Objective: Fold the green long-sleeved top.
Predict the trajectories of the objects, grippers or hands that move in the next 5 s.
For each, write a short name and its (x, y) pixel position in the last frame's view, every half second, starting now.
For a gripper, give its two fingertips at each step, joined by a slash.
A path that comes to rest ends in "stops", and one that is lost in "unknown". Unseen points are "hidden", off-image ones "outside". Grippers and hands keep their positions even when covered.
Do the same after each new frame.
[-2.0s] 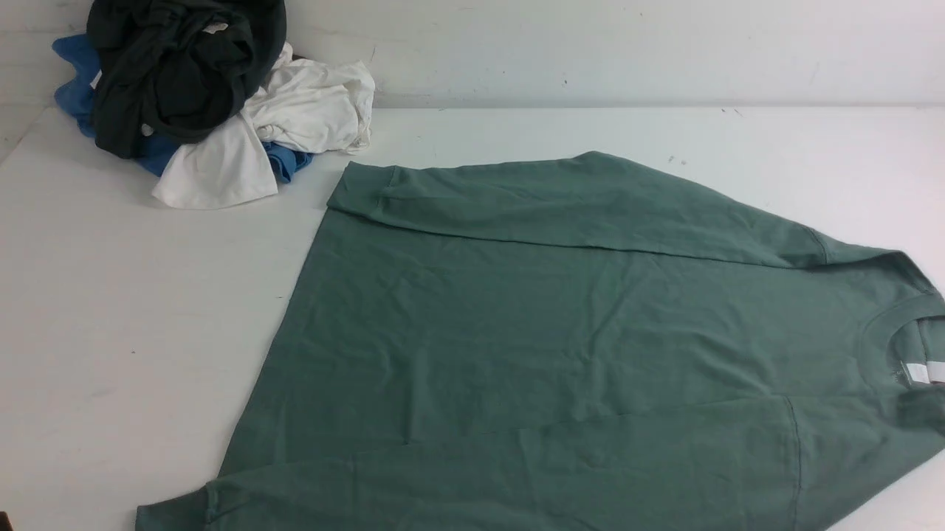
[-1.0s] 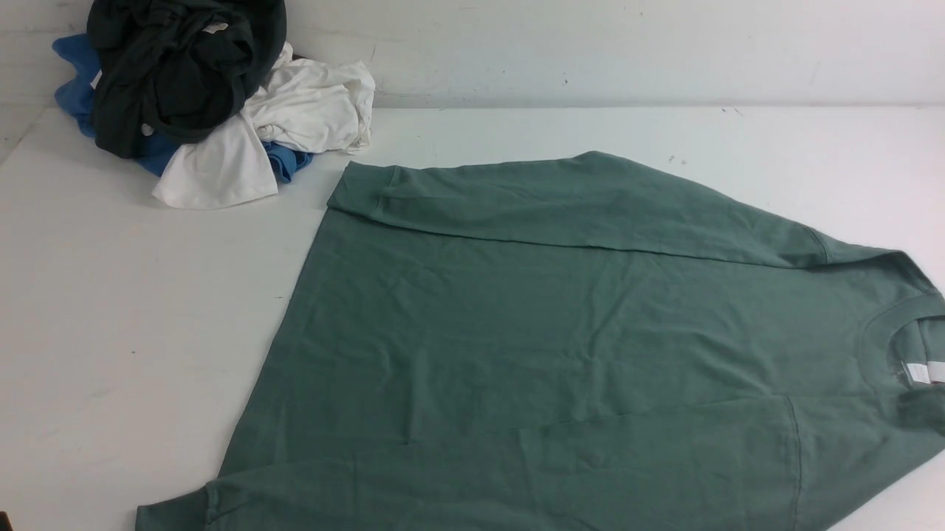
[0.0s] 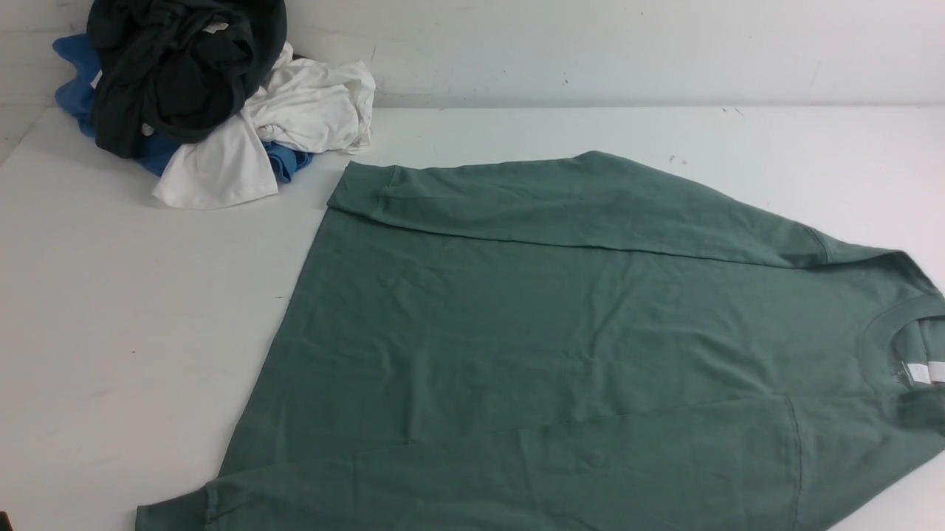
green long-sleeved top: (573, 369) (573, 369) (573, 369) (573, 369) (573, 369) (573, 369) (563, 368) (552, 368) stops
robot's left gripper: outside (6, 530)/(6, 530) (48, 489)/(48, 489) outside (5, 465)/(10, 467) (97, 496)/(151, 501) (140, 525)/(164, 526) (133, 467)/(138, 467) (163, 345)/(167, 345) (170, 355)/(174, 357) (172, 352)/(176, 353)
robot's right gripper: outside outside outside outside outside (827, 451)/(827, 451) (827, 433)/(827, 433) (855, 413)/(855, 413) (875, 405)/(880, 403) (760, 409)/(805, 398) (756, 419)/(775, 414)

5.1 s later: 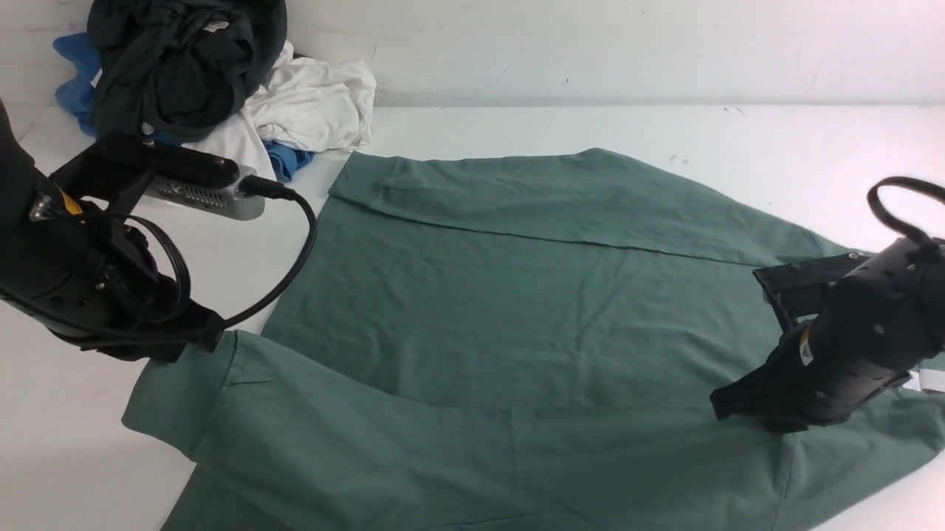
robot's left gripper: (173, 350)/(177, 352) (203, 237)/(207, 238) (304, 228)/(308, 229) (320, 177)/(361, 185) (340, 190)/(377, 191) (373, 198)/(407, 198) (385, 205)/(389, 205) (383, 158)/(386, 158) (345, 127)/(347, 128) (312, 292)/(315, 293) (283, 335)/(305, 345)
robot's right gripper: (772, 421)/(781, 419) (889, 409)/(890, 409) (913, 446)/(916, 445) (854, 280)/(902, 275) (830, 239)/(876, 233) (828, 238)/(875, 231) (828, 238)/(874, 231) (828, 238)/(874, 231) (849, 217)/(898, 209) (858, 299)/(908, 281) (851, 347)/(898, 325)

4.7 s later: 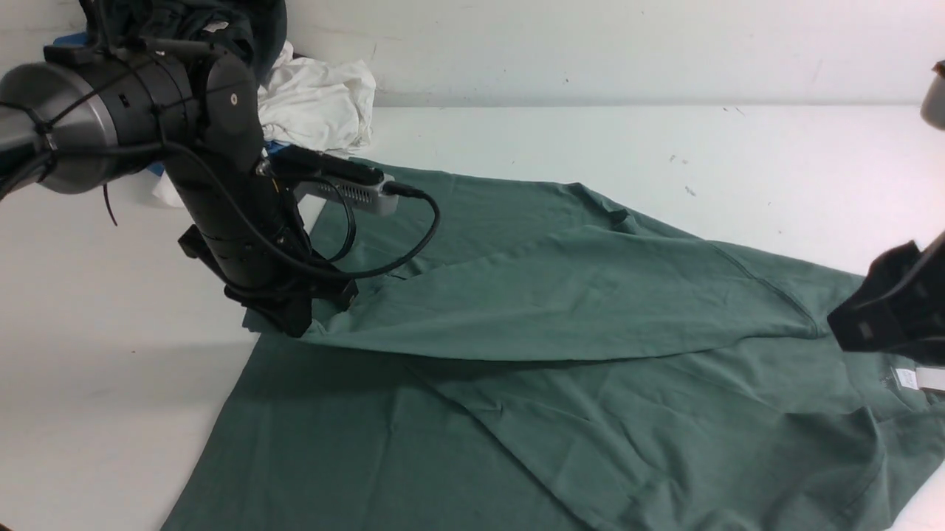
green long-sleeved top: (548, 375) (546, 375) (546, 375) (535, 377) (524, 380) (503, 386) (498, 388) (498, 363) (503, 346) (512, 348) (521, 351)
robot's left gripper: (301, 330)/(304, 331) (266, 320)/(300, 338) outside outside outside outside outside outside (188, 231)/(190, 234) (268, 222)/(269, 224) (259, 397)/(261, 401)
robot's right gripper: (845, 327)/(893, 305) (838, 352)/(883, 329) (813, 495)/(843, 447) outside/(856, 485) (836, 530)/(863, 473) outside outside (824, 518)/(824, 515) (862, 324)/(863, 323) (785, 256)/(786, 254) (768, 248)/(769, 247)

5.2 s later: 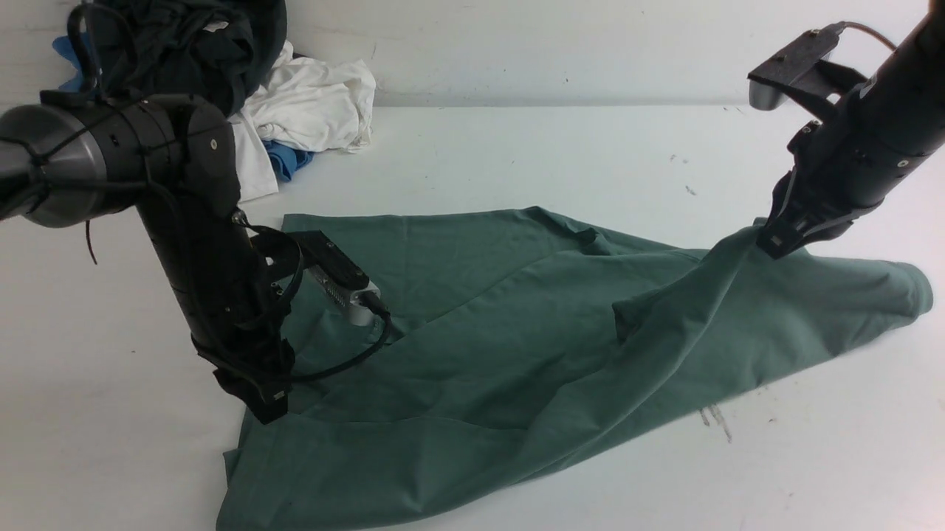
green long-sleeved top: (523, 351) (523, 351) (523, 347) (551, 289) (555, 262) (568, 266) (576, 275) (576, 278) (572, 278) (572, 281) (576, 286)
robot's left gripper: (265, 405)/(276, 422) (273, 418)/(289, 445) (273, 383)/(274, 384) (223, 181)/(224, 182) (248, 157)/(249, 157) (276, 189)/(277, 189) (253, 146)/(286, 161) (356, 213)/(360, 215) (369, 315)/(369, 315) (371, 301)/(371, 301) (355, 141)/(355, 141)
robot's right gripper: (766, 248)/(767, 247) (763, 248)/(764, 247) (764, 248)/(765, 247) (797, 169)/(798, 168) (789, 177)/(790, 176) (752, 195)/(753, 194) (768, 192)/(802, 180) (892, 211)/outside (873, 321)/(933, 328) (926, 296)/(931, 296) (943, 101)/outside

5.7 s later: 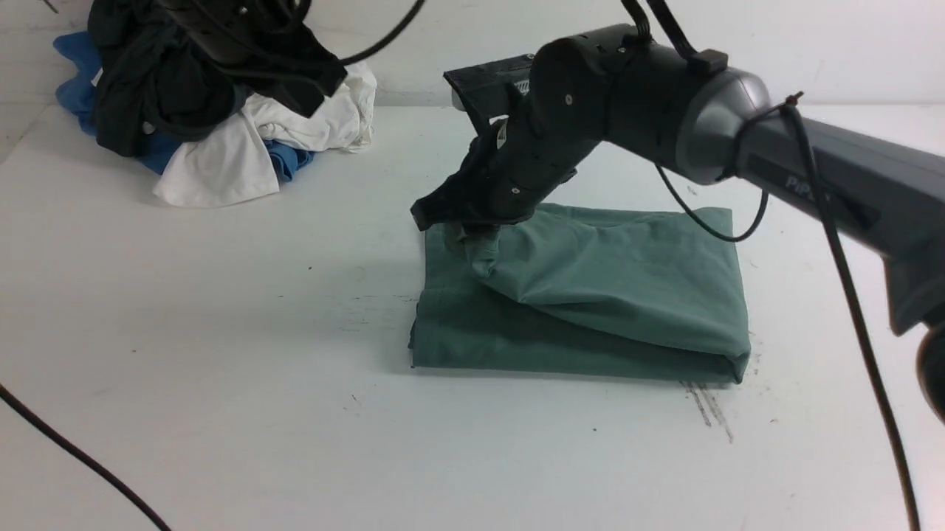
green long-sleeved top: (582, 294) (579, 293) (568, 291) (549, 288) stops
robot's left gripper: (314, 108)/(314, 108) (449, 158)/(449, 158) (473, 306)/(473, 306) (434, 306)/(434, 306) (360, 47)/(360, 47) outside outside outside stops
robot's right gripper: (443, 229)/(461, 222) (616, 69)/(656, 44) (713, 279)/(713, 279) (660, 295)/(660, 295) (708, 105)/(708, 105) (783, 19)/(783, 19) outside outside outside outside outside

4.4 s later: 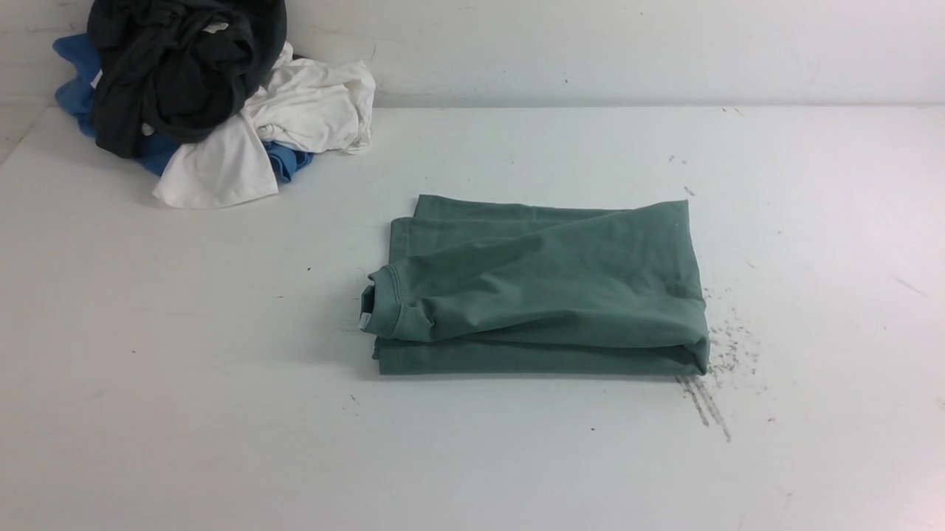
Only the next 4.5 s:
robot's left gripper: outside outside outside outside outside (7, 495)/(7, 495) outside stops

